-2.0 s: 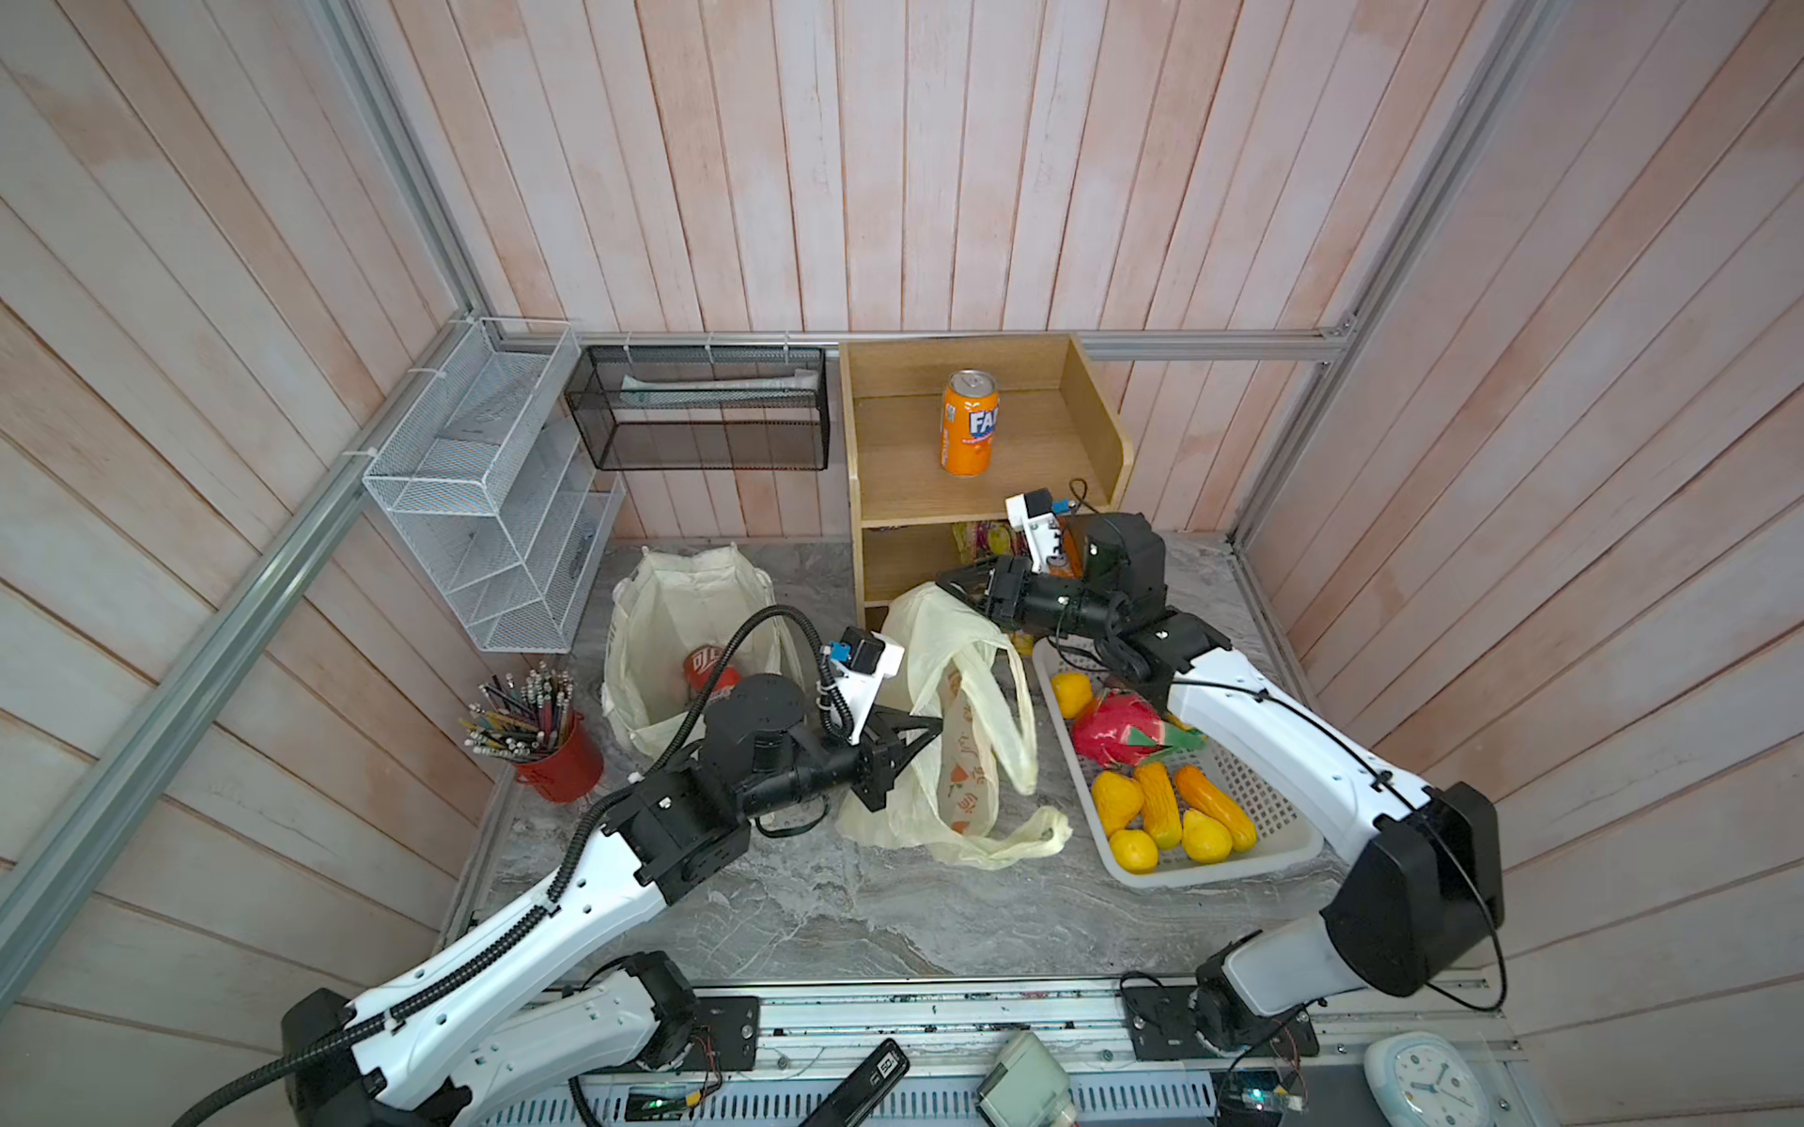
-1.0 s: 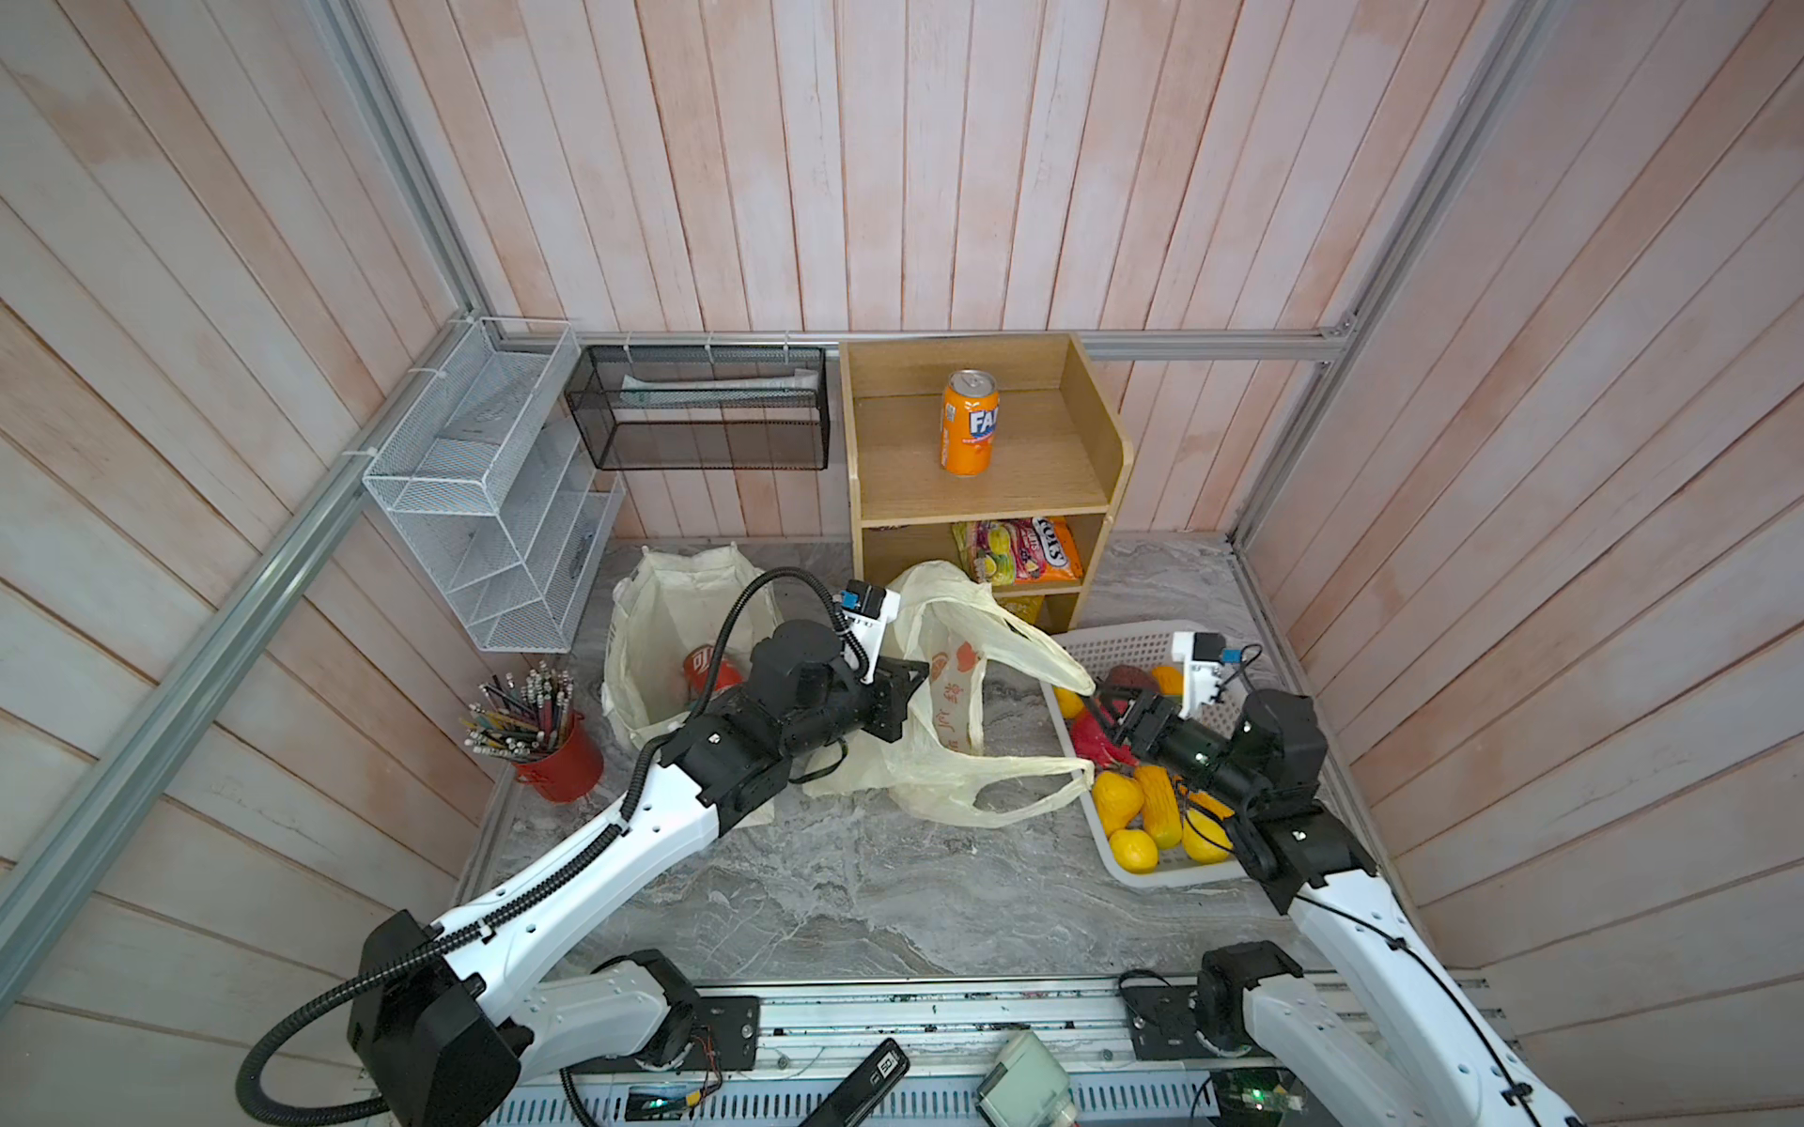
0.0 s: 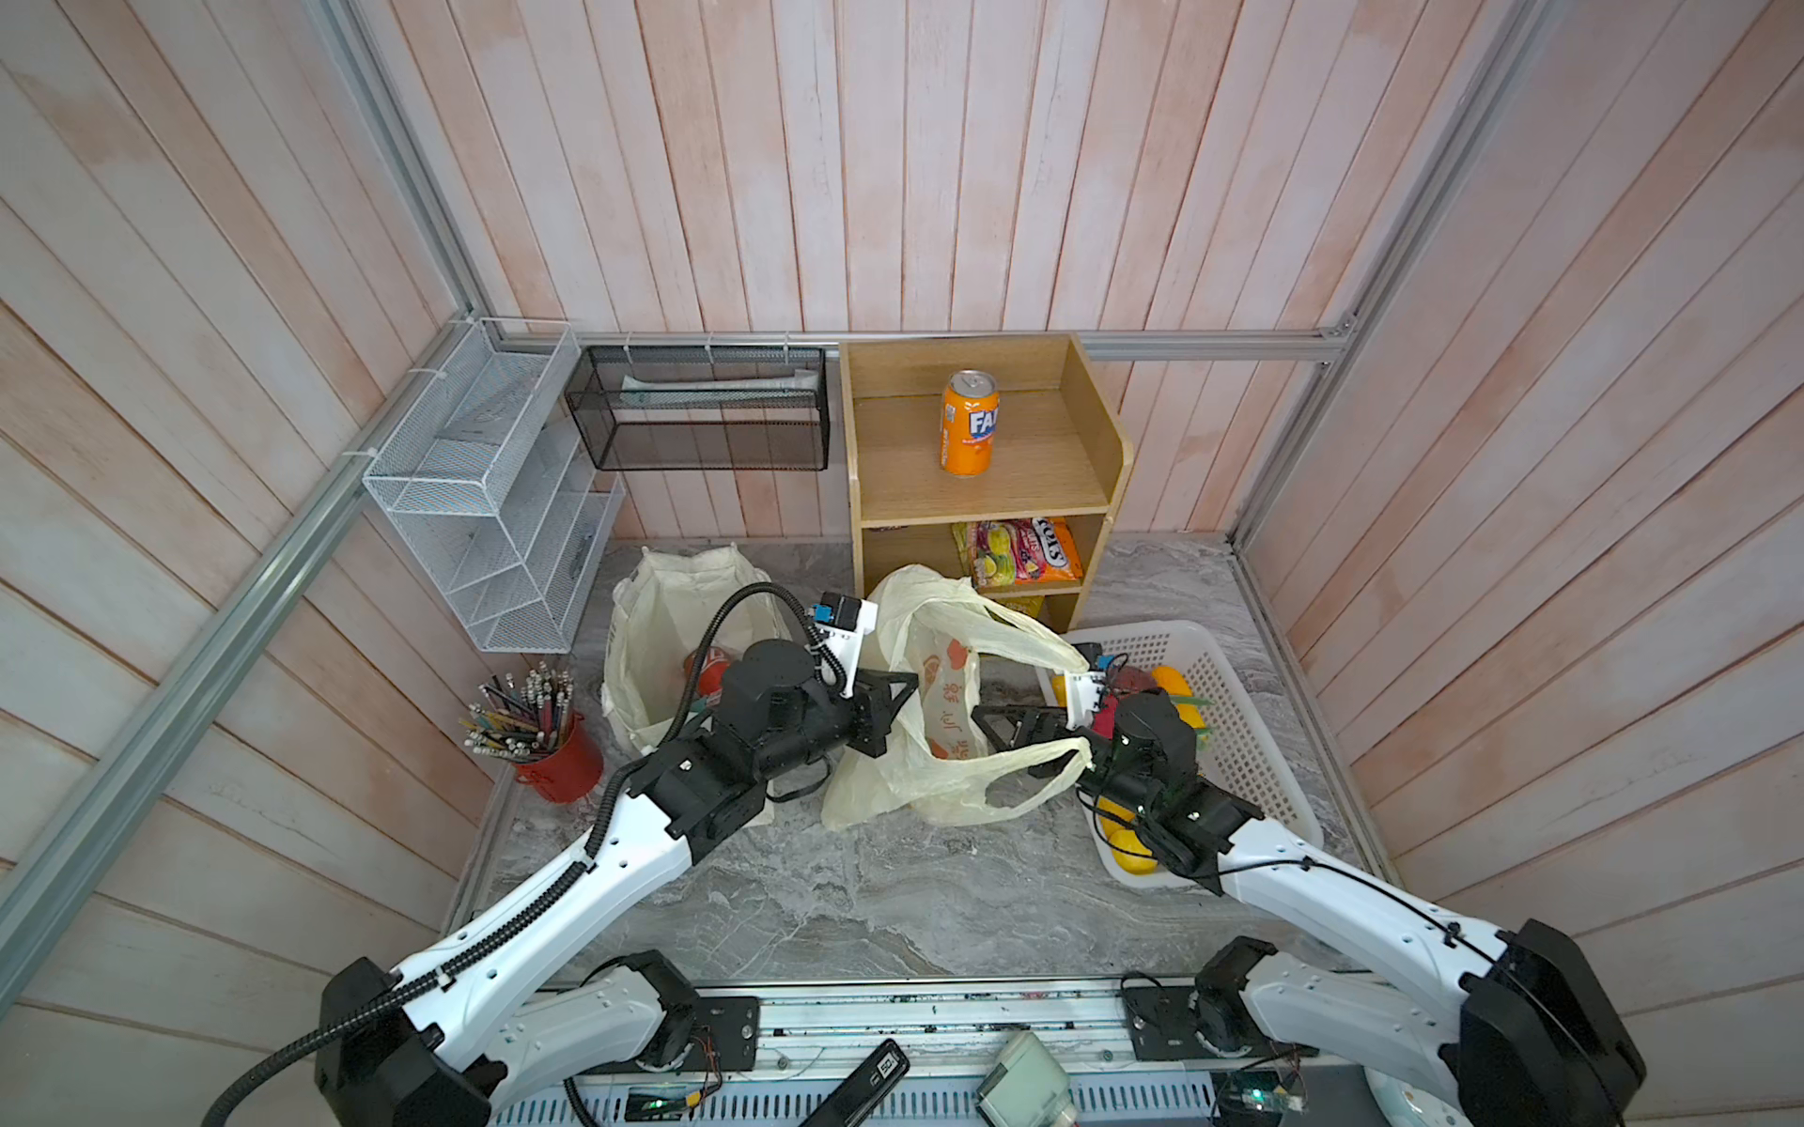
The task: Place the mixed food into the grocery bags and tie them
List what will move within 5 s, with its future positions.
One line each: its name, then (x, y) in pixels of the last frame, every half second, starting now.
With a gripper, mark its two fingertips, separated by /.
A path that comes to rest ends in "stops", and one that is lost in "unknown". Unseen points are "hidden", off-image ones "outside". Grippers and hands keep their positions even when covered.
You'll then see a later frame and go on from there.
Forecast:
yellow mango: (1116, 803) (1116, 803) (1116, 803) (1116, 803) (1116, 803) (1116, 803) (1117, 802) (1129, 768) (1158, 690) (1064, 664) (975, 701)
robot's left gripper: (916, 681)/(916, 681) (908, 688)/(908, 688) (885, 694)/(886, 694) (881, 694)/(882, 694) (886, 695)/(887, 695) stops
robot's right gripper: (975, 711)/(1004, 710) (965, 691)/(974, 691) (1004, 703)/(1011, 704) (1062, 677)/(1091, 686) (1100, 767)/(1144, 789) (1098, 781)/(1143, 804) (1093, 775)/(1133, 797) (1128, 749)/(1160, 772) (1154, 670)/(1183, 690) (1069, 641)/(1092, 636) (954, 689)/(979, 678)

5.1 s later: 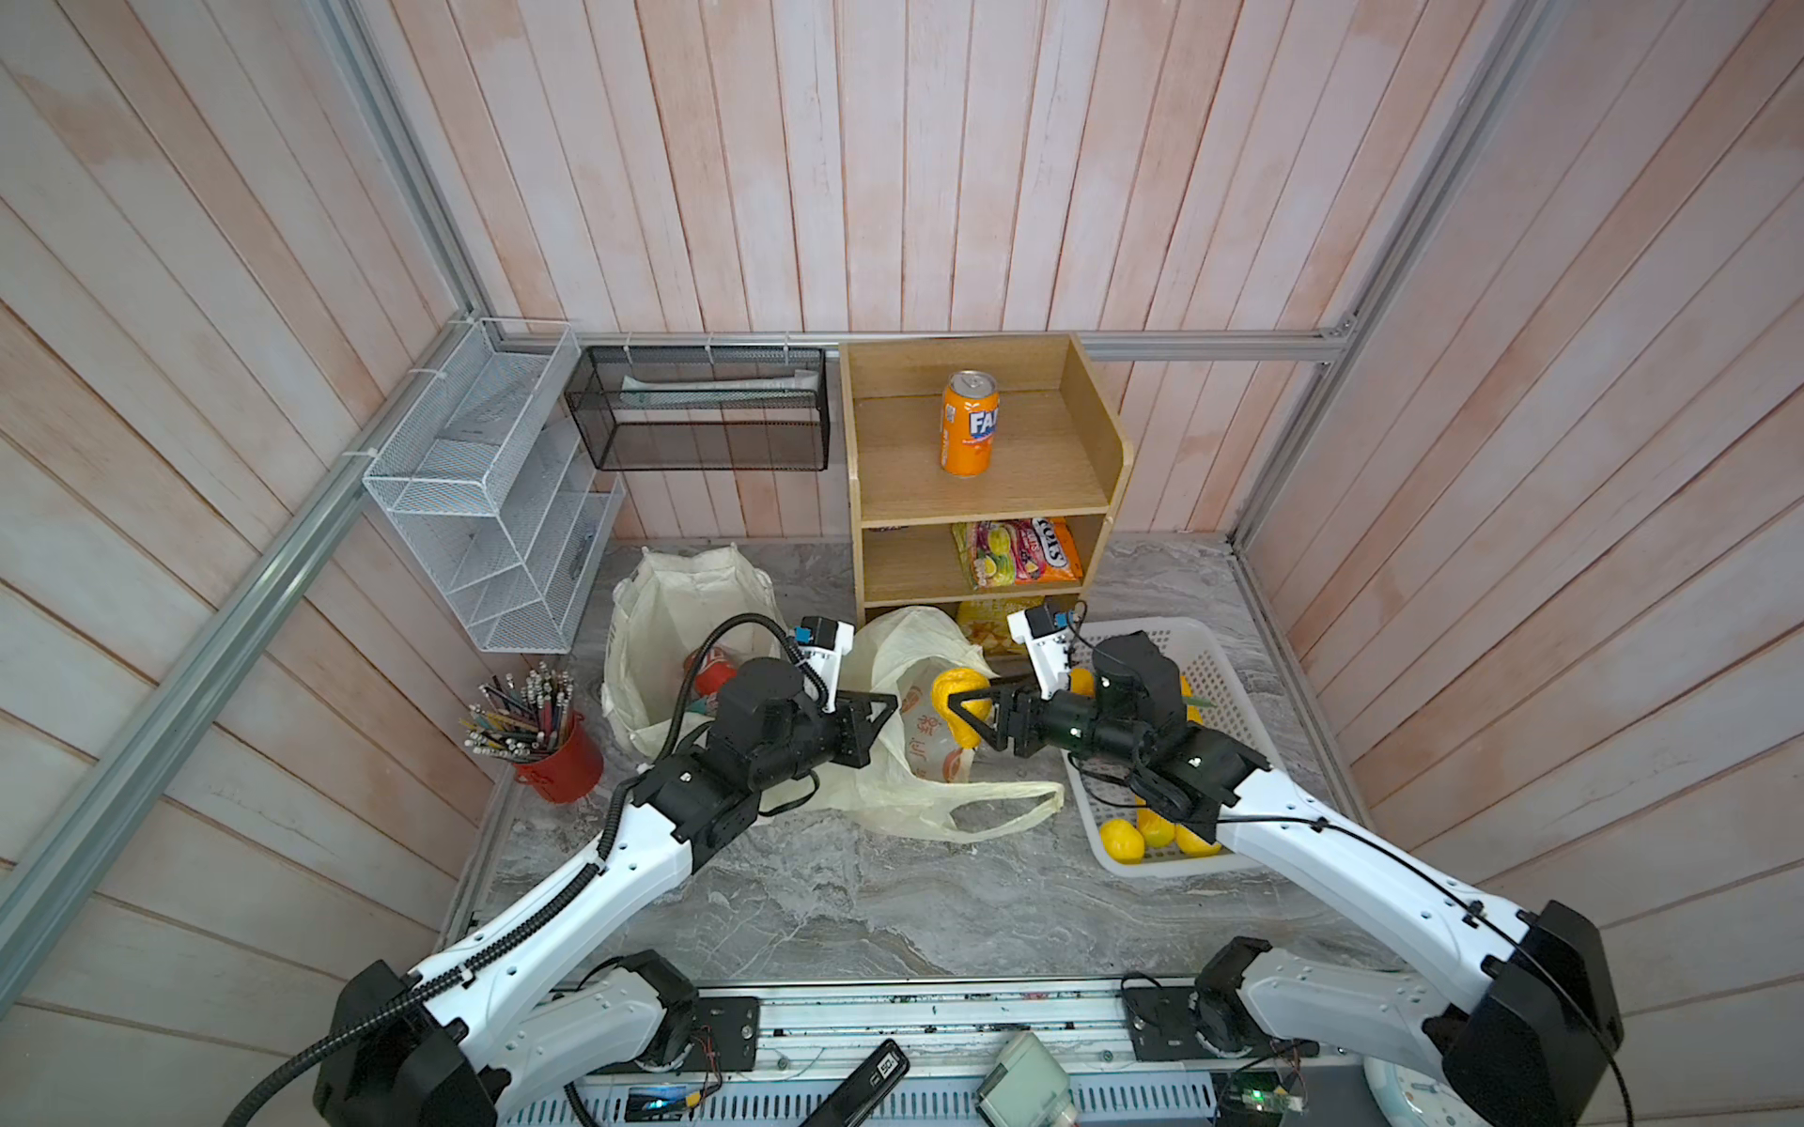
yellow mango: (964, 707) (977, 717) (987, 724) hidden hidden hidden (927, 752) hidden (895, 738) stops
robot's left gripper: (895, 702)/(895, 702) (937, 708)/(938, 708) (967, 694)/(968, 694) (964, 714)/(964, 714) (921, 696)/(921, 696) (894, 690)/(895, 690) (893, 690)/(894, 690) (885, 684)/(885, 684) (847, 676)/(848, 676) stops
robot's right gripper: (951, 699)/(976, 688) (961, 719)/(990, 715) (961, 711)/(990, 707) (937, 720)/(976, 714) (938, 700)/(979, 693) (1050, 662)/(1084, 663) (1070, 707)/(1093, 708) (1090, 692)/(1106, 680) (1127, 727)/(1165, 747) (1122, 797)/(1154, 811) (1108, 809)/(1149, 826)

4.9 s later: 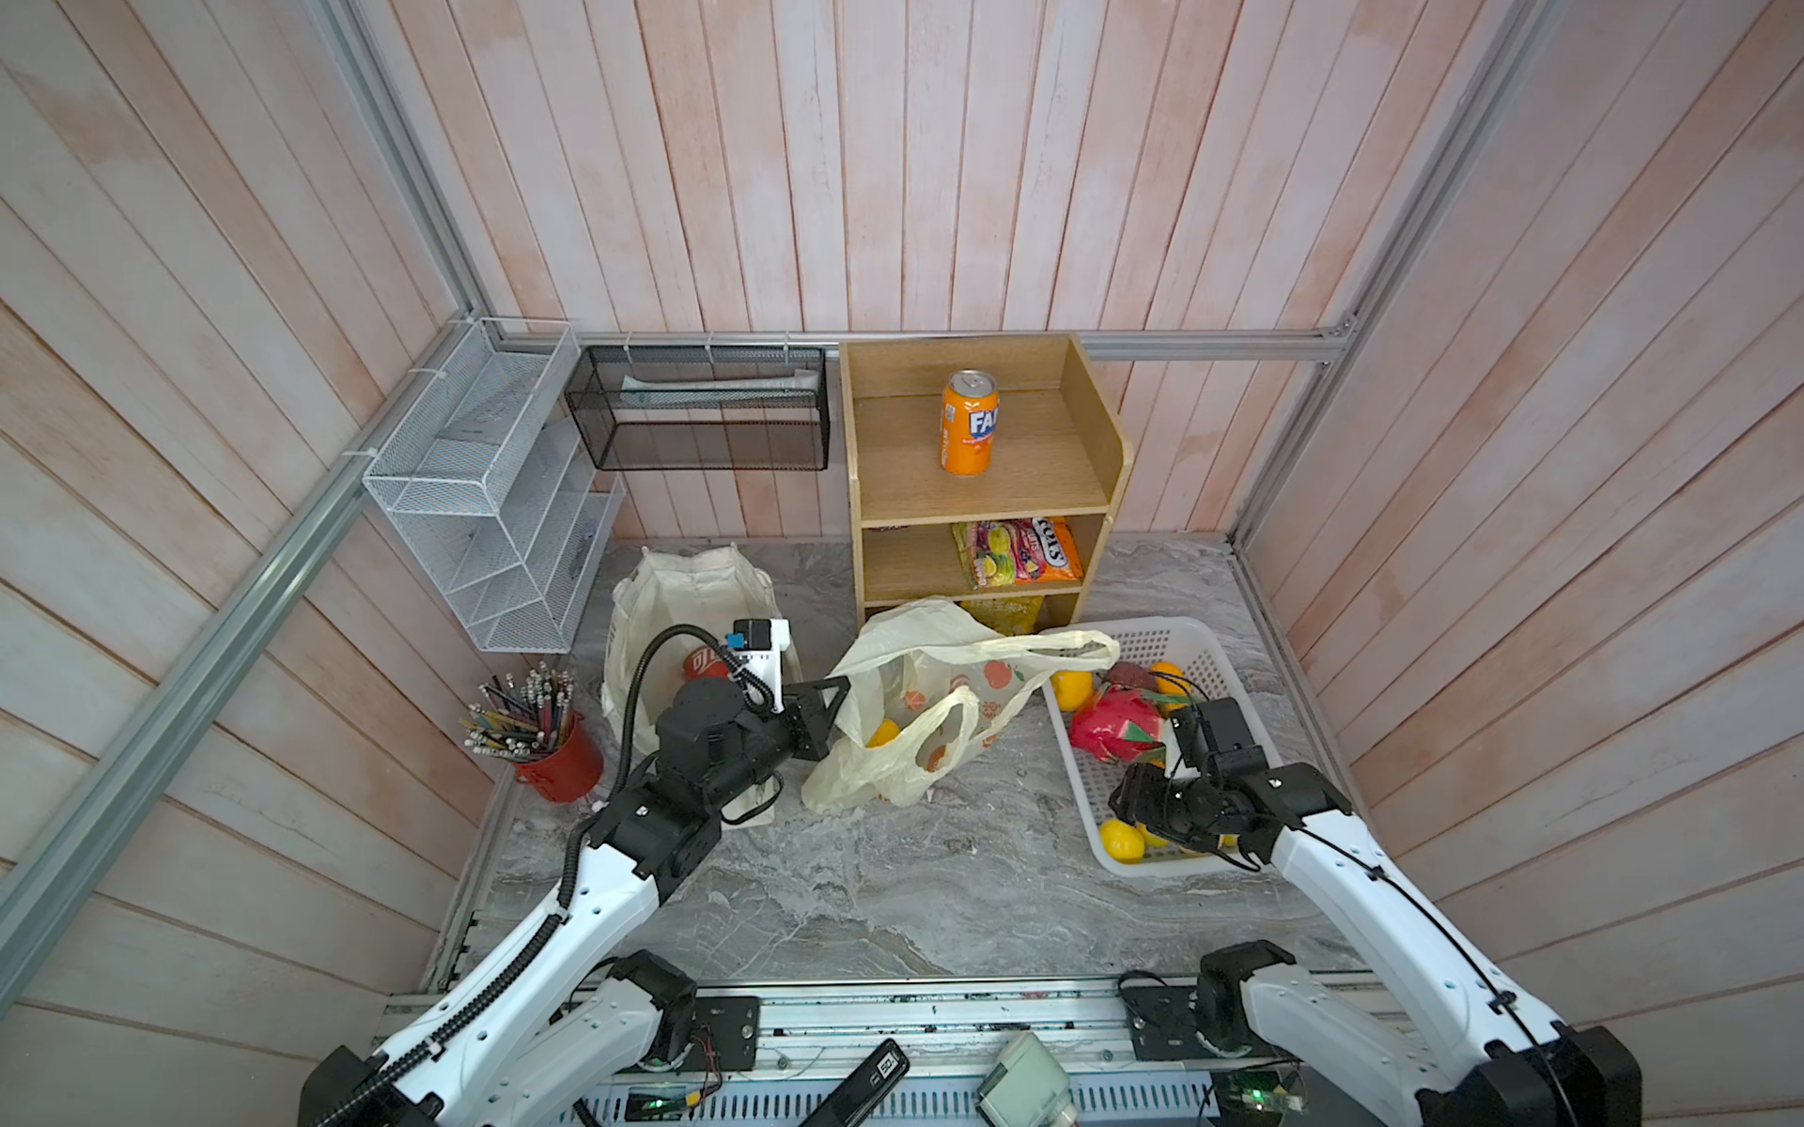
yellow lemon: (1122, 840) (1122, 840) (1122, 834) (1123, 800) (1116, 741) (1040, 735) (1065, 780) (1051, 780) (1004, 721) hidden (901, 702)
robot's left gripper: (846, 683)/(847, 683) (843, 684)/(843, 684) (837, 683)/(838, 683) (839, 685)/(839, 685) (842, 688)/(842, 688) (847, 687)/(847, 687) (852, 677)/(852, 677) (873, 671)/(873, 671) (883, 670)/(884, 670) (888, 667)/(888, 667) (866, 651)/(866, 651)
robot's right gripper: (1112, 802)/(1154, 819) (1100, 819)/(1141, 836) (1101, 822)/(1134, 835) (1116, 770)/(1148, 784) (1103, 715)/(1130, 729) (1028, 710)/(1049, 716) (1055, 752)/(1071, 758) (1042, 755)/(1058, 764) (974, 691)/(992, 699) (922, 681)/(956, 691) (984, 652)/(1010, 656)

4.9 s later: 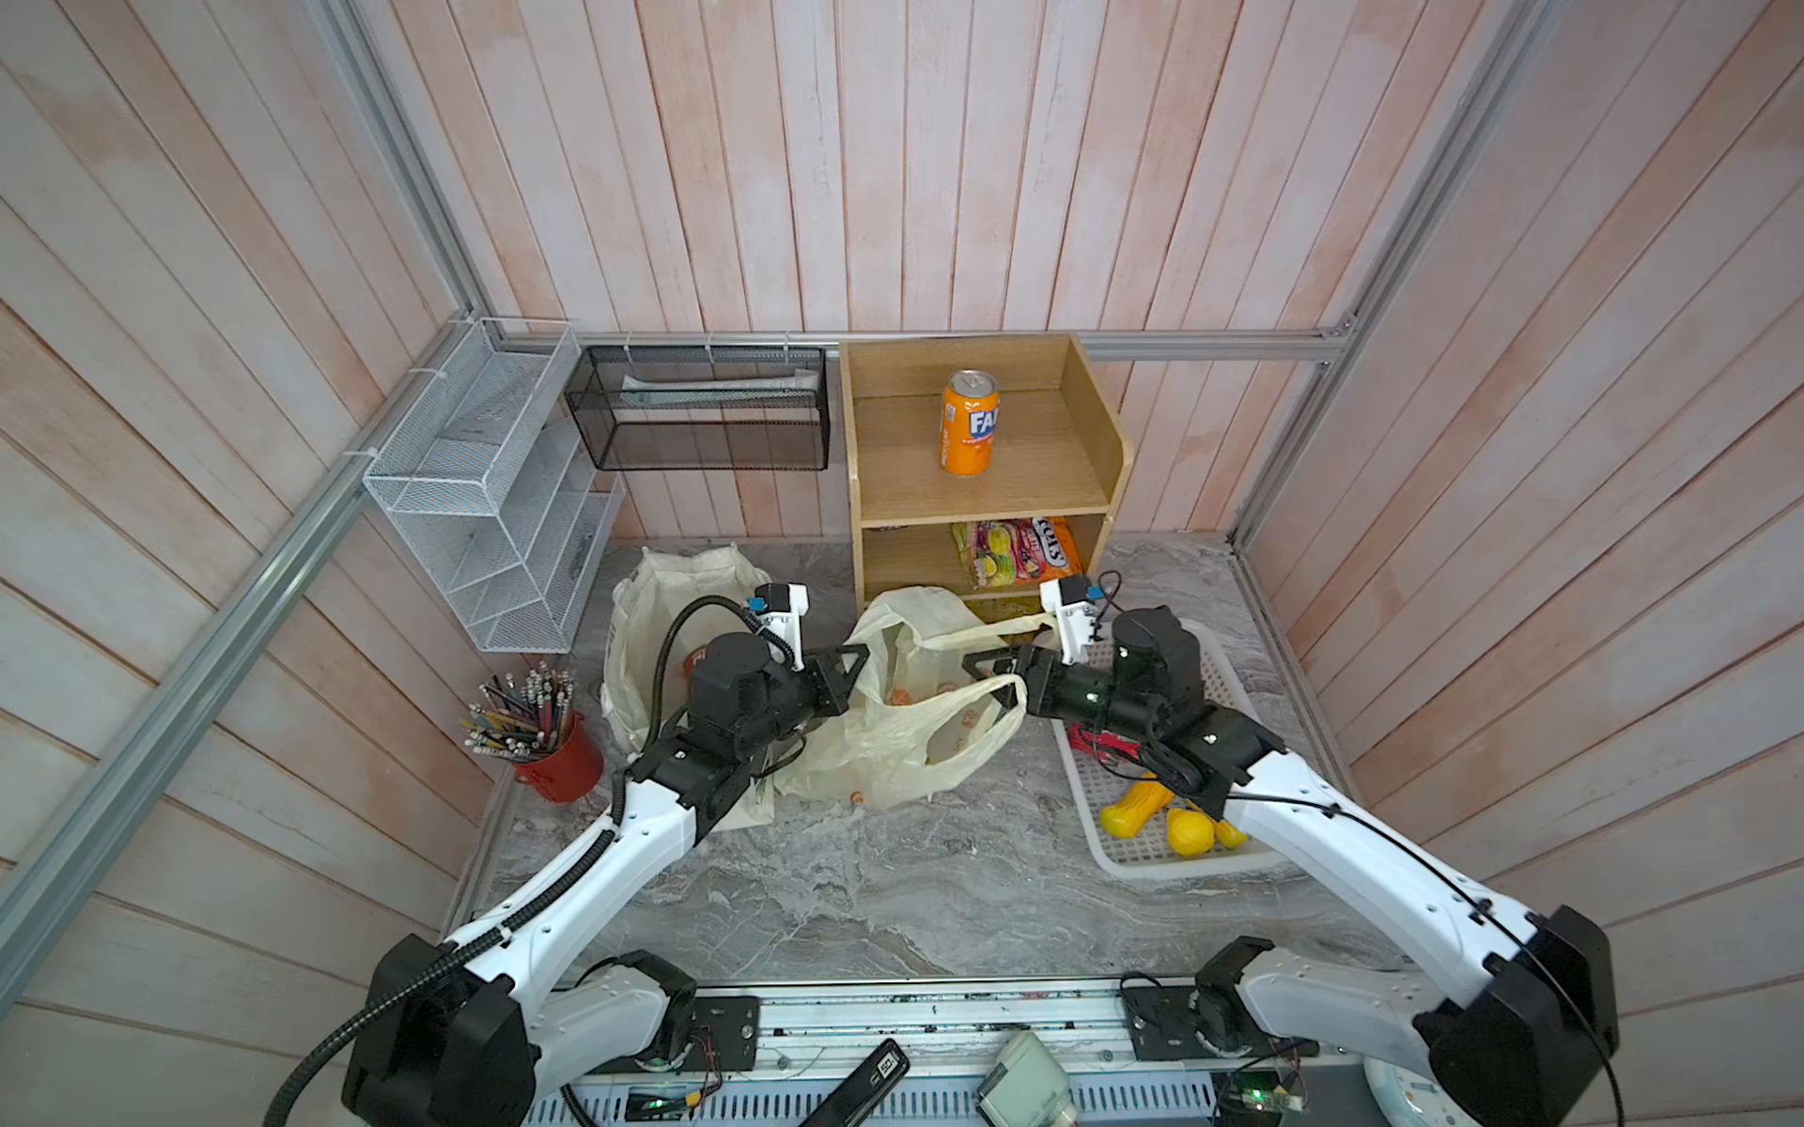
pale yellow plastic bag with orange print: (899, 702) (905, 704) (905, 702) (912, 696) (950, 685) (970, 679) (972, 681) (982, 678) (988, 676) stops
yellow mango: hidden hidden hidden hidden hidden (957, 733) (977, 735) (987, 735) (993, 735) hidden hidden
yellow lemon: (902, 702) (899, 704) (899, 702) (909, 706) (960, 731) (985, 737) (993, 733) (999, 731) (1003, 730) hidden hidden
robot's left gripper: (866, 651)/(867, 651) (867, 651)/(867, 651) (867, 645)/(868, 645) (870, 644)/(871, 644) (886, 598)/(914, 595) (807, 570)/(858, 568) (884, 689)/(933, 728) (934, 730)/(992, 810) (954, 710)/(1012, 791) (970, 691)/(1027, 767) (998, 705)/(1024, 740)
robot's right gripper: (965, 661)/(993, 667) (1048, 632)/(1080, 633) (1061, 674)/(1105, 673) (1080, 644)/(1081, 644) (1067, 622)/(1068, 622) (1047, 616)/(1048, 616) stops

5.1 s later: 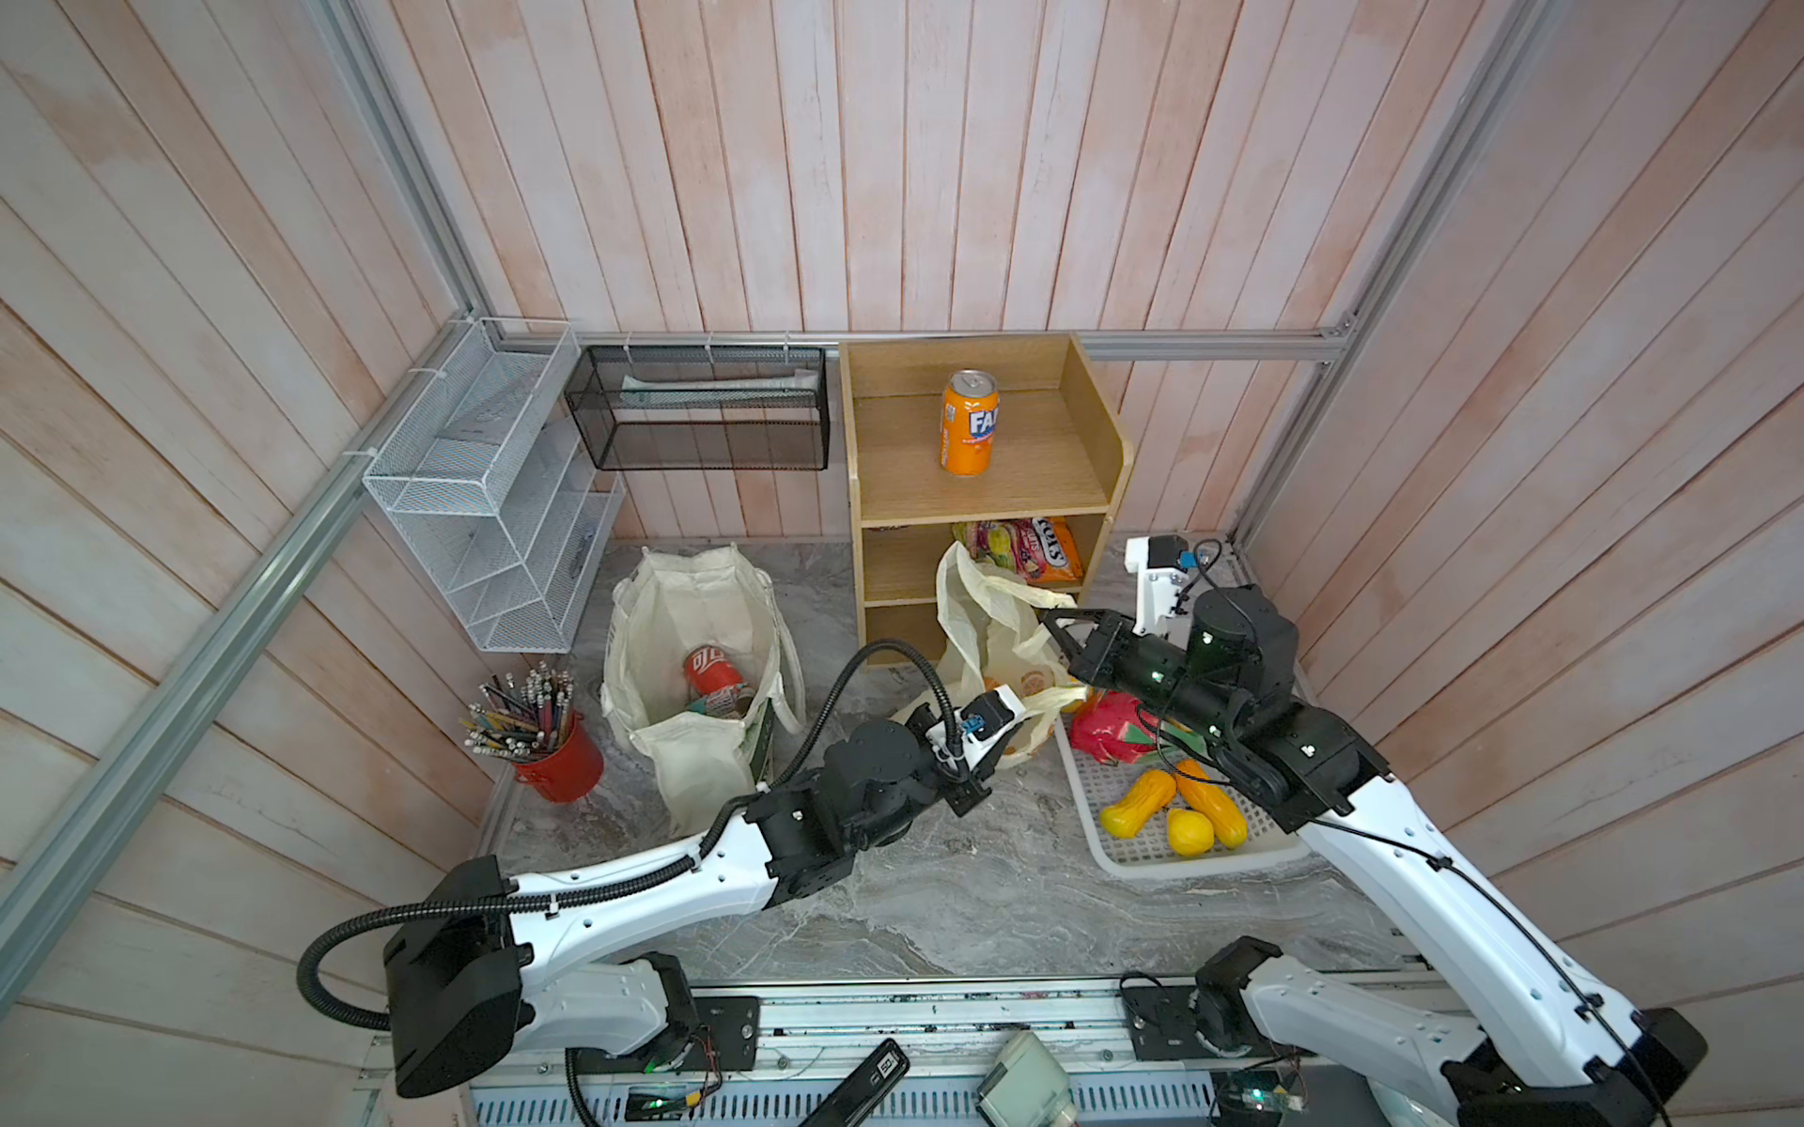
pale yellow plastic bag with orange print: (995, 668) (973, 687) (961, 685) (981, 696) (970, 702) (964, 699) (962, 684) (958, 682) (958, 682) (958, 682) (964, 668)
robot's left gripper: (1006, 708)/(1018, 723) (953, 648)/(953, 648) (933, 635)/(933, 636) (950, 655)/(950, 656) (959, 657)/(959, 657) (952, 642)/(954, 645) (911, 594)/(943, 634) (934, 534)/(984, 602) (962, 580)/(979, 599) (948, 624)/(962, 636) (934, 619)/(935, 619)
robot's right gripper: (1046, 614)/(1047, 614) (1062, 611)/(1063, 612) (1057, 591)/(1088, 599) (1050, 519)/(1085, 512) (953, 553)/(972, 542) (954, 536)/(954, 535) (974, 509)/(974, 509) (958, 523)/(959, 523) (953, 525)/(954, 524) (955, 522)/(956, 522) (1049, 485)/(1081, 490)

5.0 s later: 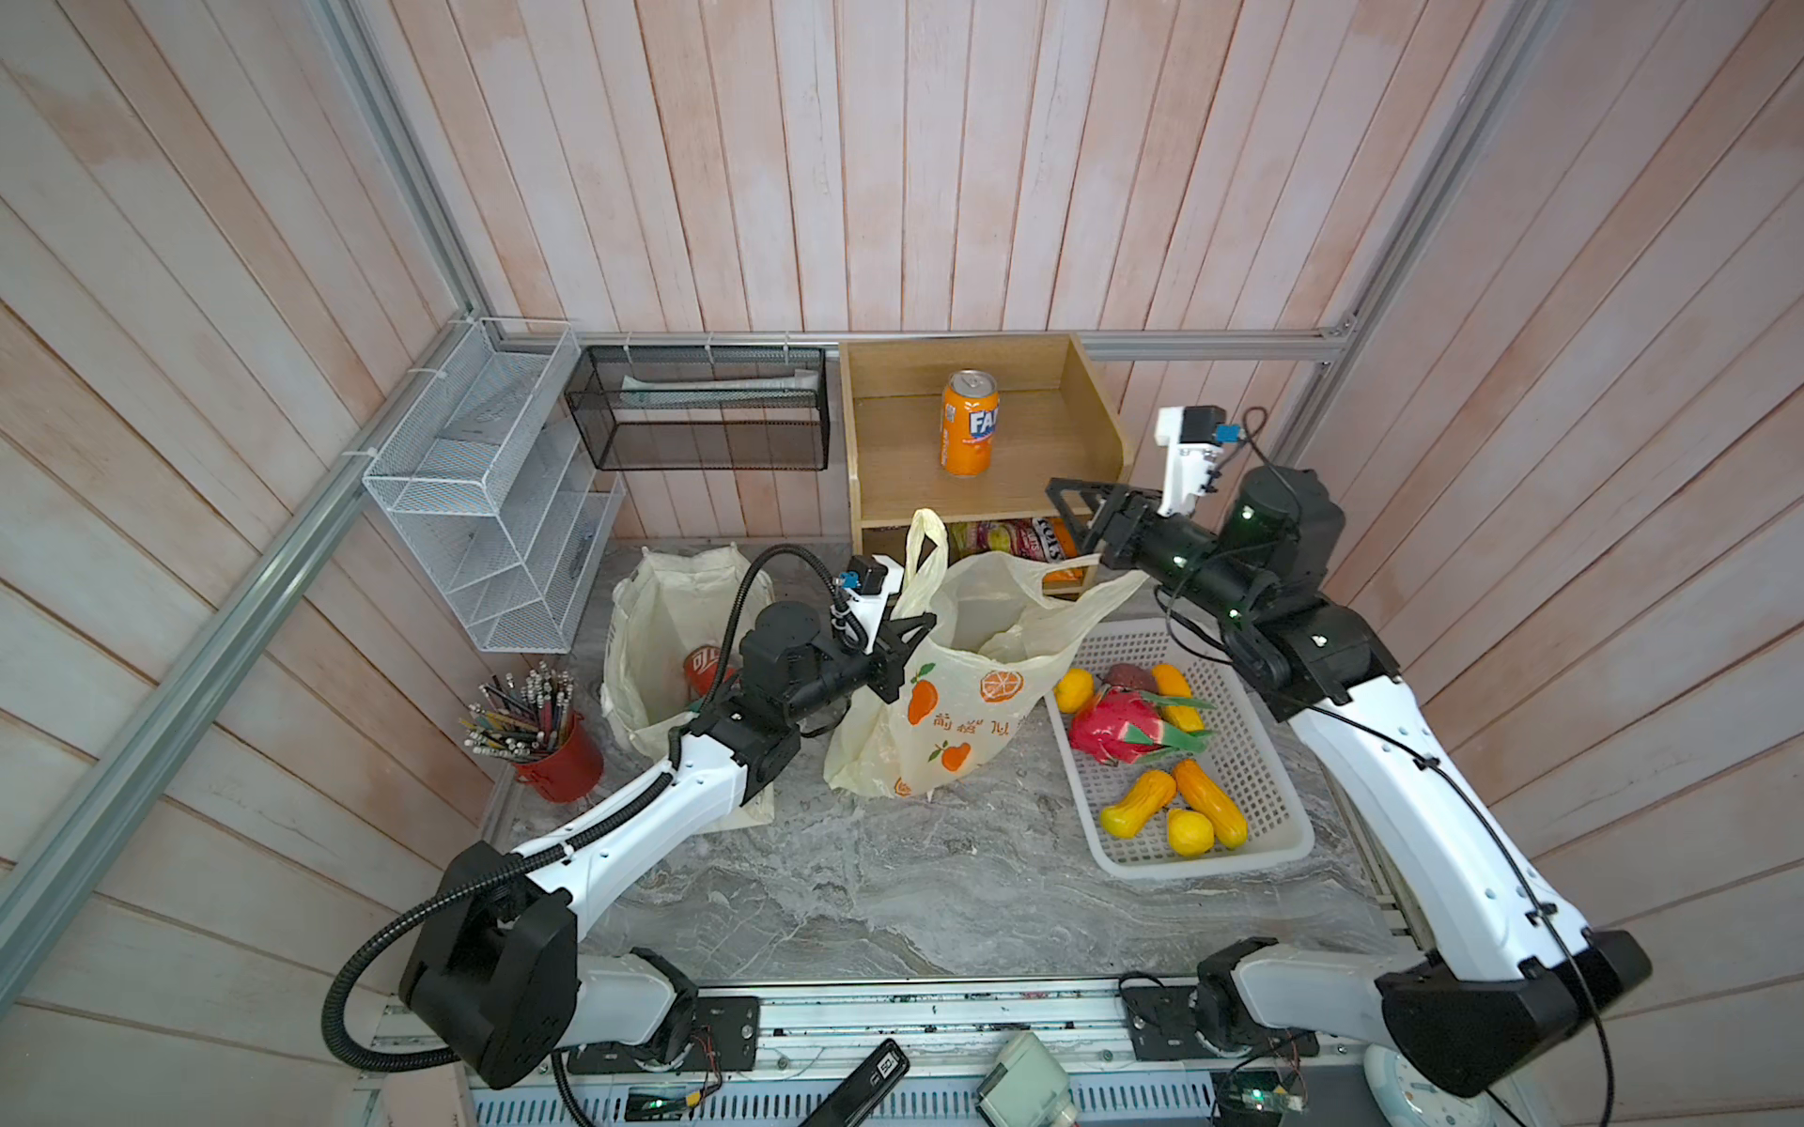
robot's right gripper: (1049, 485)/(1081, 490) (1153, 566)/(1192, 584) (1138, 582)/(1143, 585) (1153, 552)/(1155, 552) (1008, 564)/(1010, 564) (958, 576)/(981, 573) (989, 539)/(1035, 534) (1049, 595)/(1085, 579) (996, 649)/(1024, 629) (964, 590)/(993, 573) (987, 605)/(988, 605)

